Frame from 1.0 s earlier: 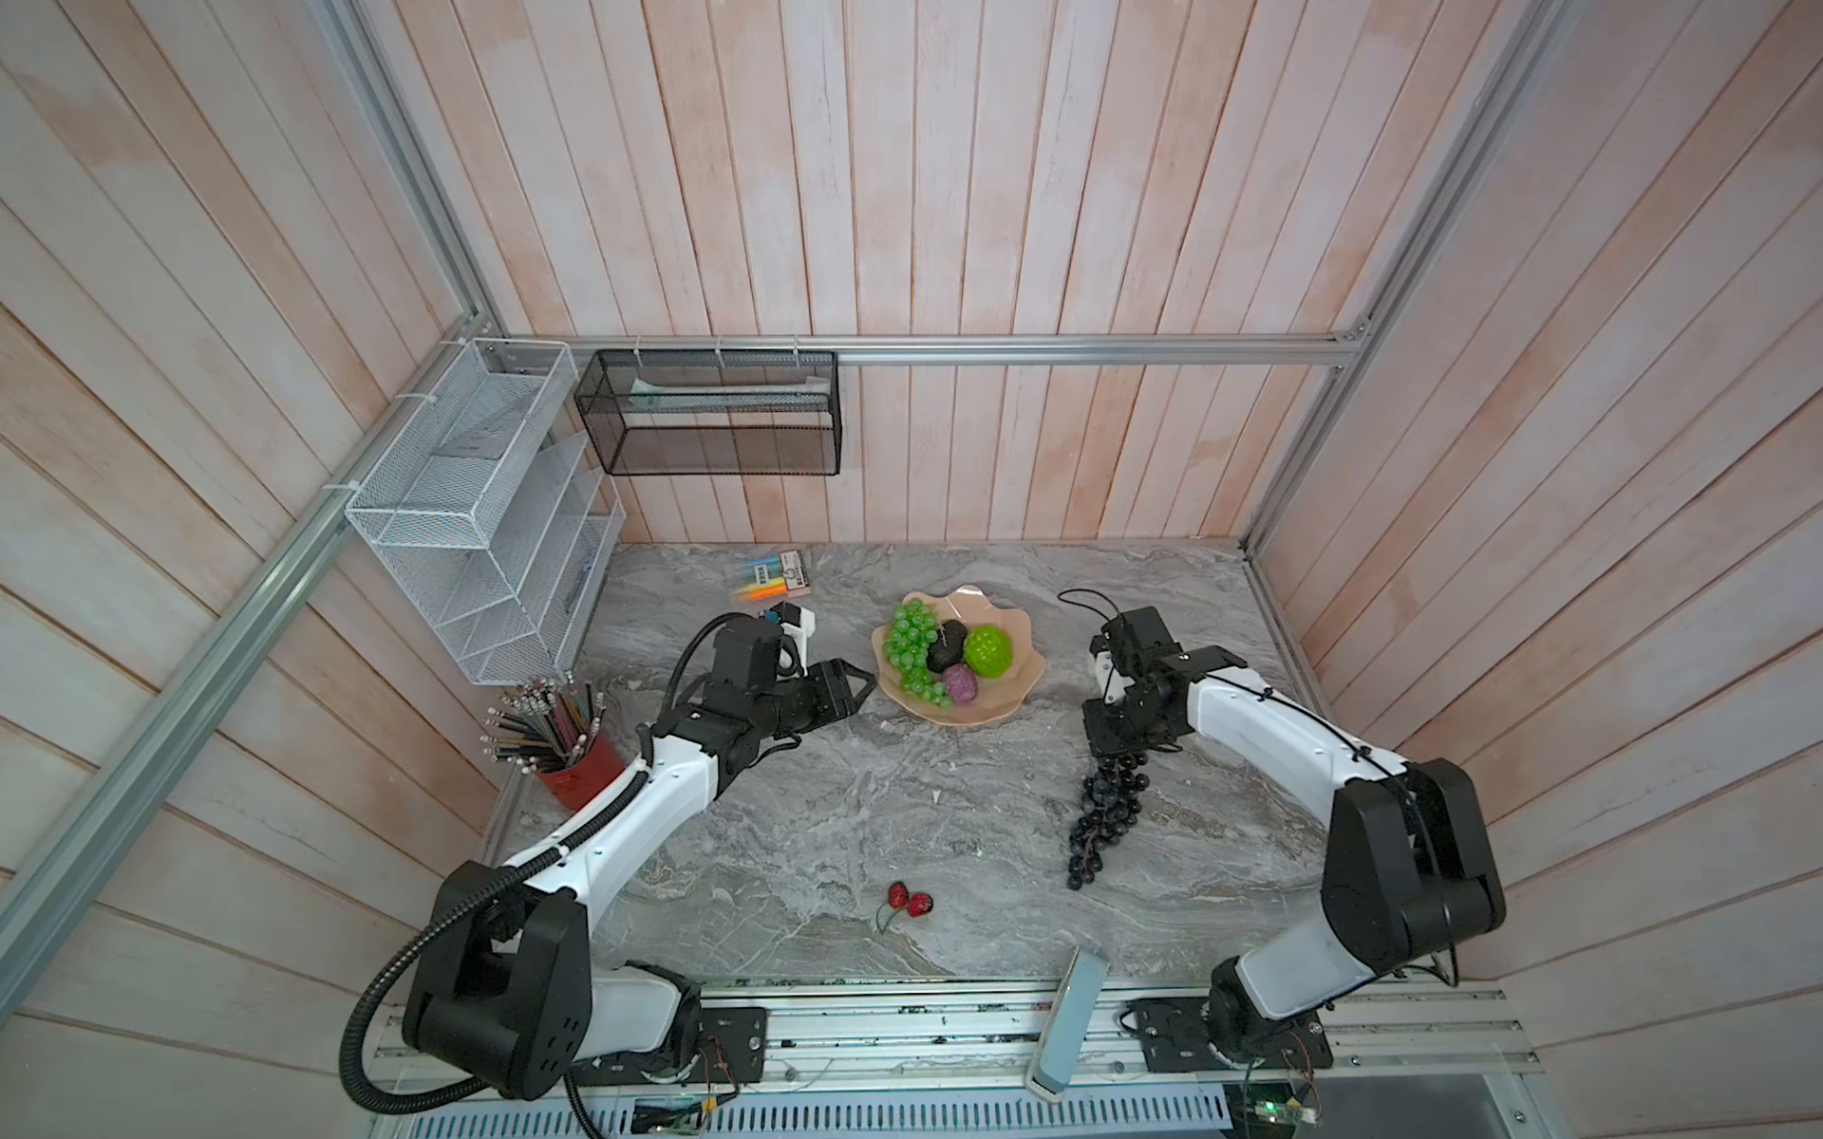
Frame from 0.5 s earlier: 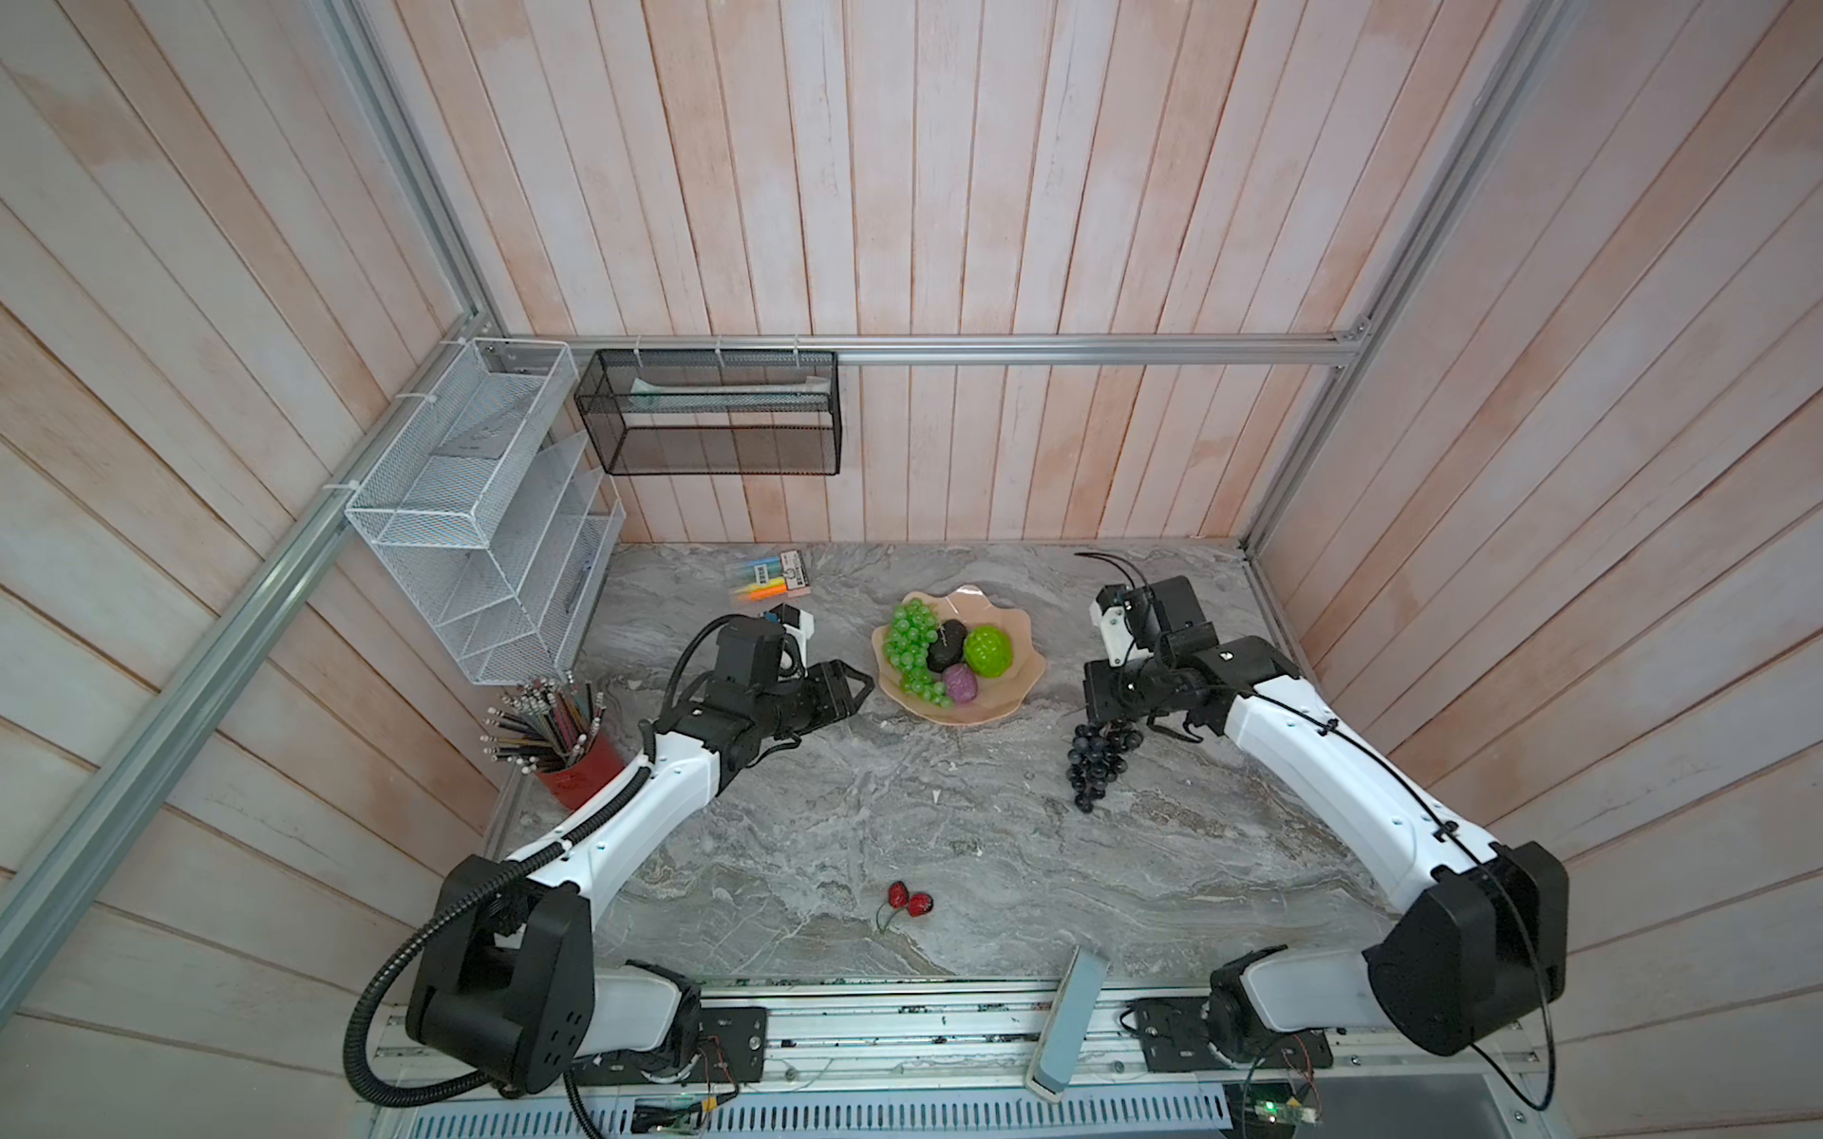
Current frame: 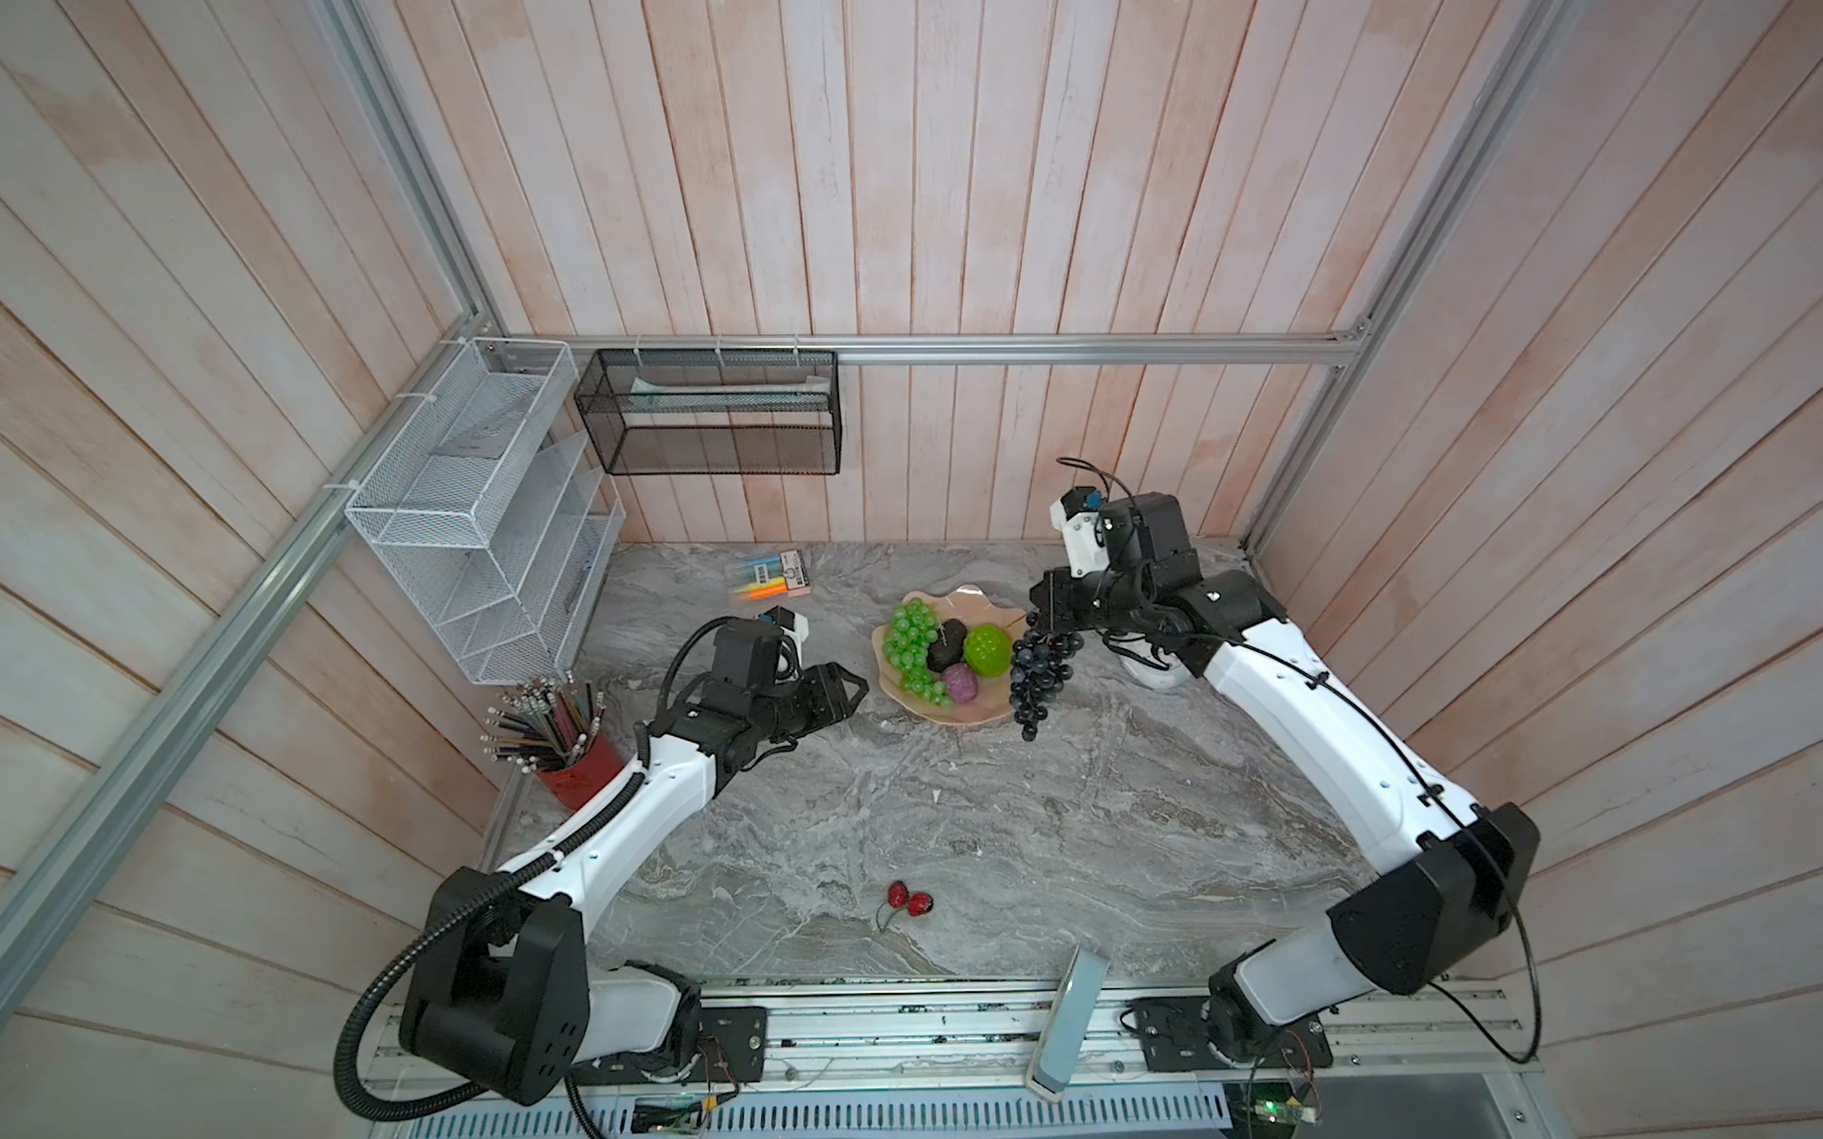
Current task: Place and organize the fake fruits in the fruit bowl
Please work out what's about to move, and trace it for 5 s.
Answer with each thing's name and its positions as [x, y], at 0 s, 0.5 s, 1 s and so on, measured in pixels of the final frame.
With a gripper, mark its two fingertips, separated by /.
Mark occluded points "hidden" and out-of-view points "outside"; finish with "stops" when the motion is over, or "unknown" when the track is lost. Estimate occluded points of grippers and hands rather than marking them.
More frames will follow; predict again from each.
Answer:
dark purple grape bunch: [1040, 678] [966, 666] [958, 669] [978, 678] stops
robot's left gripper: [837, 700]/[866, 687] [833, 698]/[863, 685] [832, 697]/[862, 685] [832, 699]/[862, 685] [837, 695]/[867, 681] [836, 699]/[872, 683] [833, 745]/[872, 731] [857, 856]/[895, 844] [870, 931]/[910, 930] [880, 915]/[909, 920] [891, 913]/[895, 914]
robot's right gripper: [1030, 594]/[1032, 594] [956, 605]/[957, 605] [946, 611]/[947, 611] [991, 617]/[993, 617] [995, 624]/[997, 624] [984, 610]/[1007, 604] [984, 661]/[1007, 651] [929, 857]/[954, 831] [997, 775]/[1025, 767] stops

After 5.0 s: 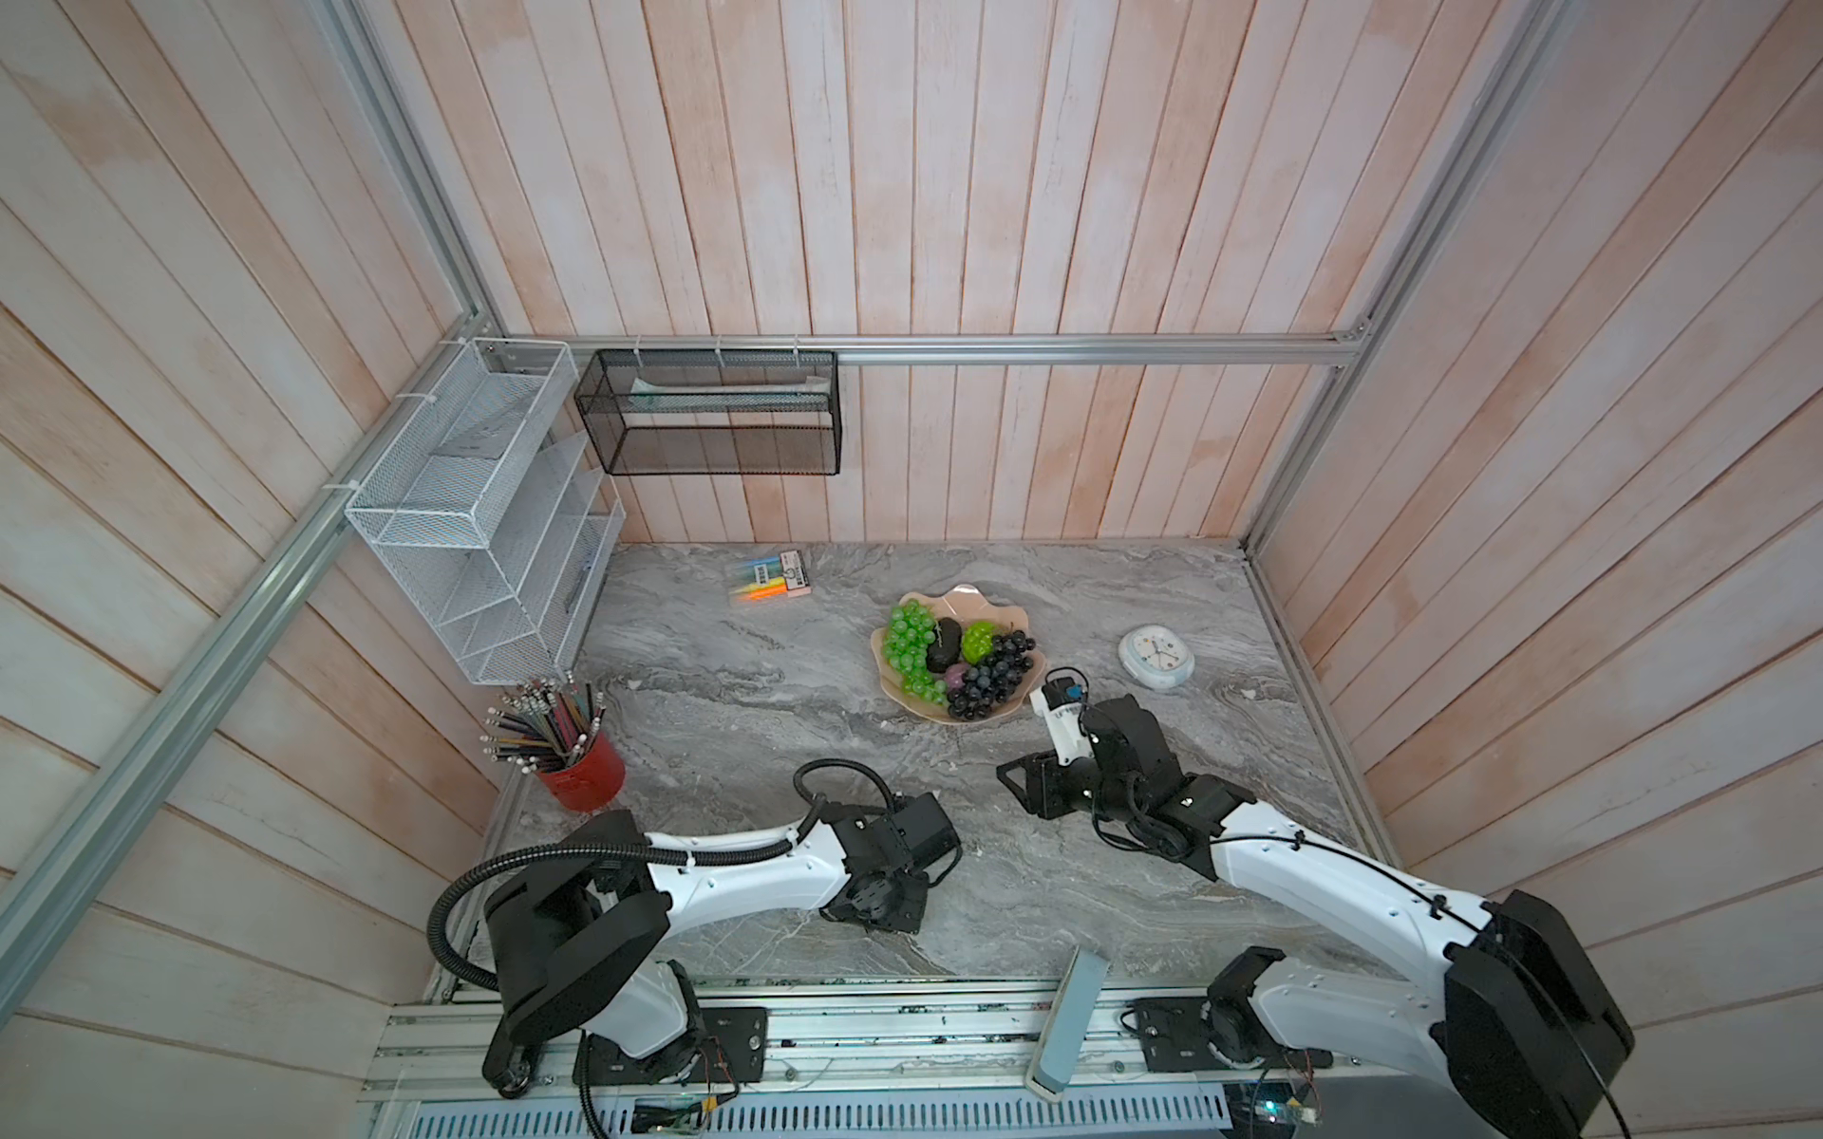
red cherry pair: hidden [926, 823] [943, 635] [943, 652] [939, 664] stops
robot's left gripper: [891, 913]/[895, 914] [916, 855]/[918, 855] [940, 659]/[942, 659] [947, 682]/[949, 682] [930, 676]/[954, 670] [777, 662]/[842, 649] [673, 726]/[743, 716] [656, 702]/[725, 691] stops
robot's right gripper: [999, 771]/[1025, 765] [1029, 742]/[1056, 738] [1061, 713]/[1086, 714] [1057, 713]/[1081, 714] [1060, 705]/[1088, 705] [1126, 623]/[1198, 622] [1171, 695]/[1243, 704] [1163, 692]/[1230, 698] [1154, 691]/[1222, 694] [1155, 691]/[1223, 694] [1165, 679]/[1235, 684]

